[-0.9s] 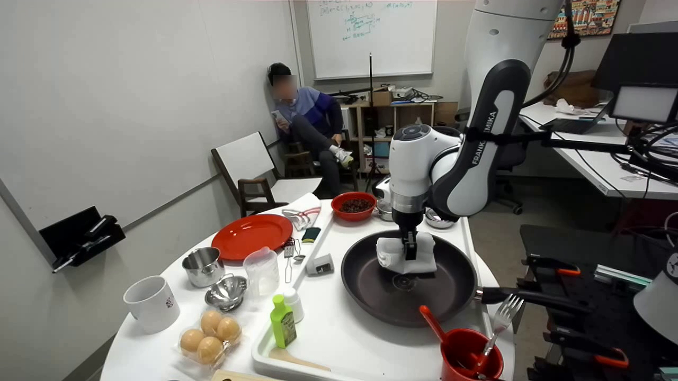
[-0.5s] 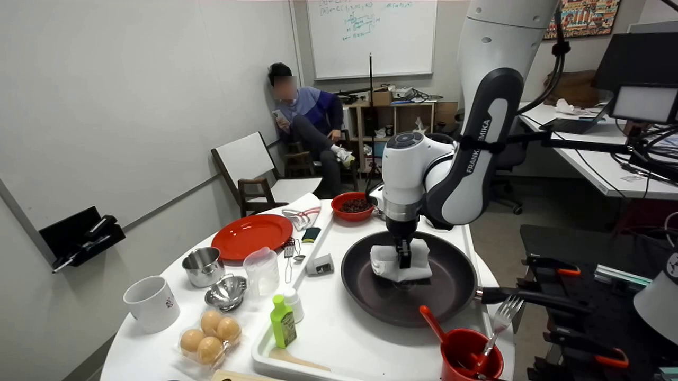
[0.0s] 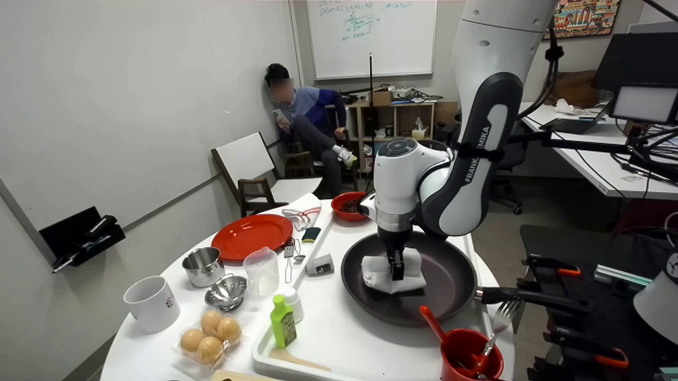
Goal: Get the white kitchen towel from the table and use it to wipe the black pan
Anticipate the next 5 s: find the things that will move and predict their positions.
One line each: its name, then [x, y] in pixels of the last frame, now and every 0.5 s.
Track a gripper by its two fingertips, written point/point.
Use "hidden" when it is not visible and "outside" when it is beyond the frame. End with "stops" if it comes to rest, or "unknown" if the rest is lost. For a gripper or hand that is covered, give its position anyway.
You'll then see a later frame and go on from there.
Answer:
white kitchen towel: [393, 272] [396, 280] [404, 286] [419, 285] [428, 266] [422, 260] [416, 254] [407, 237] [397, 220] [396, 203] [393, 205]
gripper: [390, 268]/[392, 272] [392, 277]/[393, 282] [398, 283]/[399, 288] [412, 285]/[415, 289] [421, 263]/[423, 267] [412, 249]/[414, 253] [412, 249]/[414, 253] [410, 247]/[411, 252] [396, 218]/[396, 222] [395, 196]/[395, 199] [394, 209]/[393, 212]

